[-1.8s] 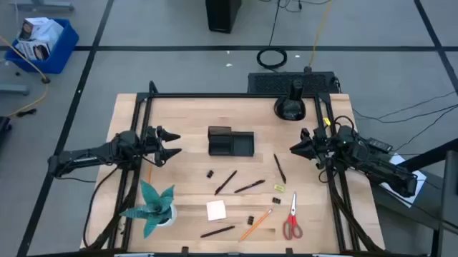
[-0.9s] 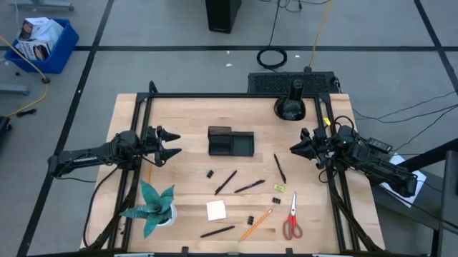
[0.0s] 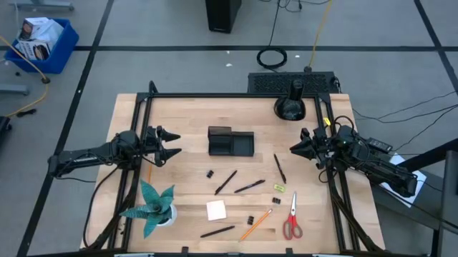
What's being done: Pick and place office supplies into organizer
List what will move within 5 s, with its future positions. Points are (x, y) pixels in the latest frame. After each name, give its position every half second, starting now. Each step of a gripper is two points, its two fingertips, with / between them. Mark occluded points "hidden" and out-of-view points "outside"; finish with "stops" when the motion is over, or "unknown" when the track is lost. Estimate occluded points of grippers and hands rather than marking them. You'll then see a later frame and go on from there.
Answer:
robot's left gripper: (181, 137)/(182, 150) (181, 134)/(182, 147) (178, 128)/(177, 137) (177, 127)/(175, 136) (177, 124)/(179, 131) (180, 127)/(182, 138) (183, 129)/(185, 140) (183, 131)/(186, 141) (183, 131)/(186, 142) (183, 133)/(186, 143) (183, 135)/(187, 145)
robot's right gripper: (290, 153)/(289, 151) (290, 149)/(289, 147) (289, 144)/(289, 142) (287, 144)/(287, 142) (283, 153)/(283, 151) (280, 155)/(280, 152) (272, 170)/(272, 167) (266, 192)/(266, 188) (269, 208)/(270, 200) (274, 217)/(275, 211) (279, 211)/(281, 206)

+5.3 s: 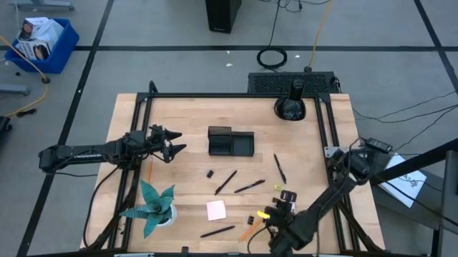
black binder clip: (276, 201) (276, 201) (276, 201) (276, 201) (276, 201) (276, 200) (275, 199) (270, 194) (250, 179) (231, 165) hidden
robot's right gripper: (276, 210)/(277, 205) (269, 213)/(271, 208) (271, 212)/(272, 207) (277, 207)/(278, 202) (278, 204)/(279, 199) (275, 202)/(276, 197) (276, 200)/(276, 199) (272, 194)/(272, 194) (253, 182)/(253, 181) (228, 159)/(228, 159) (222, 150)/(222, 150)

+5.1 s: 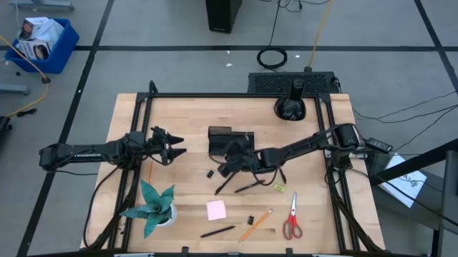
robot's right gripper: (222, 150)/(222, 150) (223, 146)/(223, 146) (223, 145)/(224, 145) (217, 153)/(219, 149) (220, 185)/(221, 181) (234, 196)/(236, 192) (241, 215)/(242, 210) (233, 235)/(235, 230) (237, 229)/(239, 225) (239, 229)/(242, 226) (244, 209)/(246, 206)

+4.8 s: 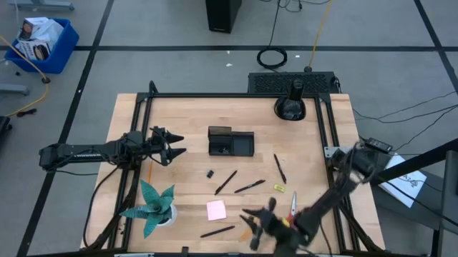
robot's right gripper: (240, 214)/(243, 209) (248, 214)/(249, 210) (250, 220)/(250, 216) (251, 216)/(251, 213) (253, 213)/(251, 210) (252, 213)/(249, 207) (249, 216)/(246, 211) (248, 222)/(245, 216) (248, 222)/(244, 217) (247, 222)/(244, 217) (247, 225)/(245, 221)

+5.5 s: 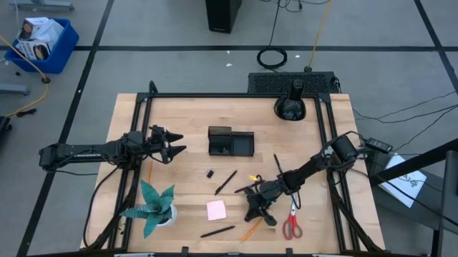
black binder clip: (225, 151) (225, 151) (225, 151) (224, 151) (223, 150) (218, 146) stops
black binder clip: (248, 218) (235, 199) (223, 172) (222, 153) (222, 146) (224, 145) stops
robot's left gripper: (184, 137)/(187, 147) (184, 137)/(187, 147) (184, 137)/(187, 147) (184, 137)/(187, 147) (184, 136)/(187, 147) (184, 137)/(187, 147) (185, 137)/(186, 148) (186, 148)/(186, 156) (189, 157)/(190, 162) (193, 163)/(195, 170) (204, 167)/(207, 175)
robot's right gripper: (244, 221)/(244, 221) (231, 199)/(231, 199) (219, 171)/(219, 171) (219, 150)/(219, 150) (217, 144)/(217, 144) (218, 141)/(218, 140) (216, 146)/(216, 143) (220, 166)/(220, 163) (226, 179)/(226, 175) (228, 186)/(228, 183) (228, 187)/(227, 183)

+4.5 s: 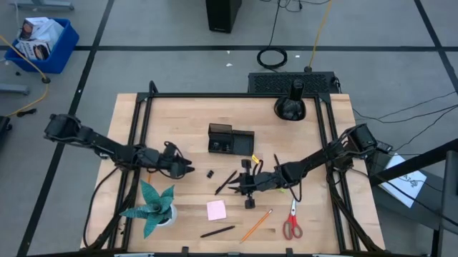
black binder clip: (210, 173) (210, 173) (210, 173) (210, 174) (212, 175) (213, 176) (214, 172) (215, 160) (216, 147) stops
robot's left gripper: (193, 163)/(195, 170) (204, 167)/(207, 175) (203, 167)/(208, 174) (207, 170)/(212, 177) (212, 174)/(217, 182) (214, 175)/(215, 178) (216, 175)/(216, 176) (217, 158)/(217, 158) (214, 141)/(214, 142) stops

